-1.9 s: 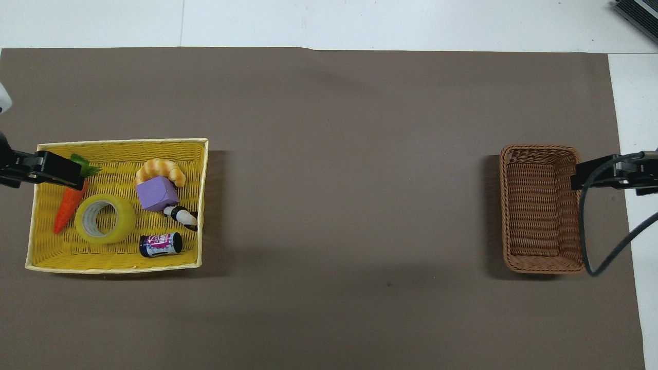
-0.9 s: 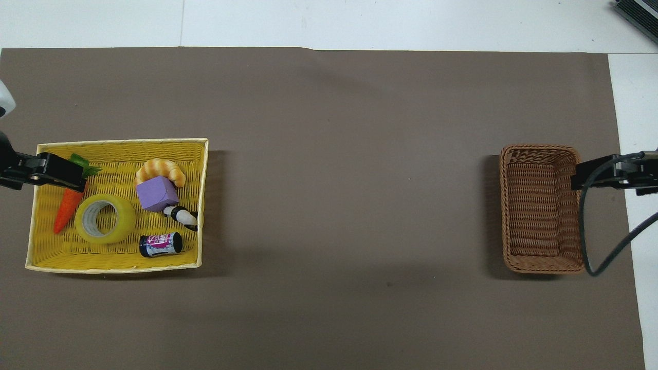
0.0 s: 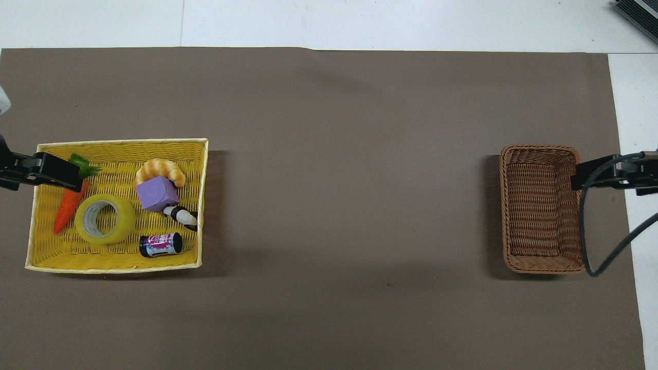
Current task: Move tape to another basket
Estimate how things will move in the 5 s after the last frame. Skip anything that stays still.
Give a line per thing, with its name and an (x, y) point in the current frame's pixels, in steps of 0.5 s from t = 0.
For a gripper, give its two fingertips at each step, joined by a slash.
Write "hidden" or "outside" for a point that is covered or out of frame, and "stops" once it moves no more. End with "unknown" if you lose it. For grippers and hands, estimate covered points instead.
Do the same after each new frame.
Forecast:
yellow tape roll: (105, 219) (105, 219) (105, 219) (105, 219) (105, 219) (105, 219) (105, 219) (105, 219) (105, 219) (105, 205) (152, 192)
robot's left gripper: (75, 184)/(16, 183) (75, 185)/(16, 184) (79, 194)/(21, 193) (96, 198)/(44, 201) (118, 204)/(72, 211) (122, 208)/(81, 222) (128, 209)/(92, 231) (100, 212)/(65, 236) (104, 218)/(86, 228) (91, 211)/(82, 216) (110, 191)/(100, 195)
robot's right gripper: (637, 188)/(576, 183) (637, 188)/(576, 183) (637, 188)/(576, 183) (637, 188)/(576, 183) (637, 188)/(576, 183) (637, 188)/(576, 183) (637, 188)/(576, 183) (637, 188)/(576, 183) outside/(605, 184) outside/(609, 182) outside/(610, 177)

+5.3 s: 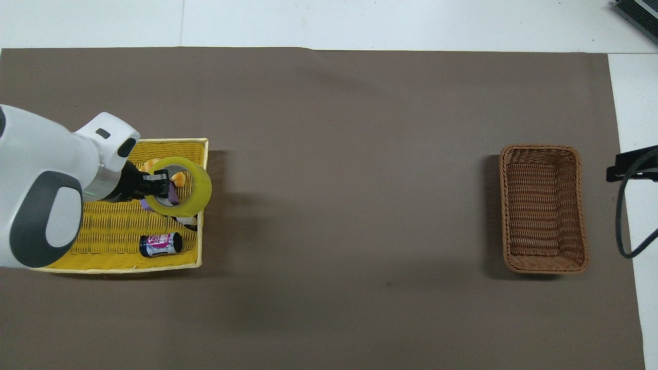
yellow tape roll: (179, 186) (243, 189) (280, 191) (305, 198) (323, 194) (334, 187) (345, 188) (361, 191) (403, 189) (473, 194) (544, 211)
robot's left gripper: (164, 192)/(154, 194) (231, 194)/(221, 196) (268, 195)/(258, 197) (291, 201)/(281, 202) (308, 194)/(298, 196) (319, 187)/(309, 189) (331, 189)/(321, 190) (343, 184)/(309, 194) (301, 154)/(265, 174) (211, 150)/(173, 168) (134, 167)/(87, 170)
robot's right gripper: outside/(612, 175) (636, 181)/(582, 172) (500, 155)/(459, 152) (419, 161)/(382, 150) (371, 184)/(337, 167) (372, 195)/(339, 178) (355, 194)/(337, 184) (349, 187)/(349, 187) (374, 175)/(374, 175) (476, 172)/(476, 172) (532, 207)/(532, 207)

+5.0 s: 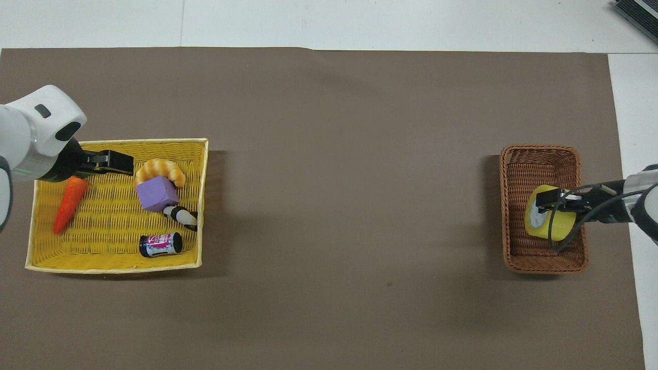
yellow tape roll: (550, 213) (545, 207) (539, 208) (534, 208) (533, 202) stops
robot's left gripper: (129, 168)/(81, 170) (77, 177)/(19, 174) (56, 175)/outside stops
robot's right gripper: (533, 209)/(533, 209) (530, 204)/(530, 204) (521, 204)/(520, 204) (529, 208)/(516, 202) (572, 200)/(547, 189) (613, 182)/(582, 176) (594, 172)/(548, 167) (617, 179)/(561, 171) outside/(598, 185) (652, 190)/(590, 184) (651, 188)/(590, 182)

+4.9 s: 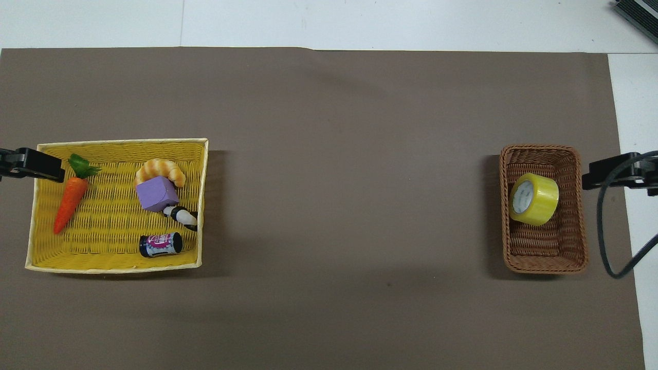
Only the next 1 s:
robot's right gripper: (648, 189)/(587, 183) outside/(602, 188) outside/(608, 188)

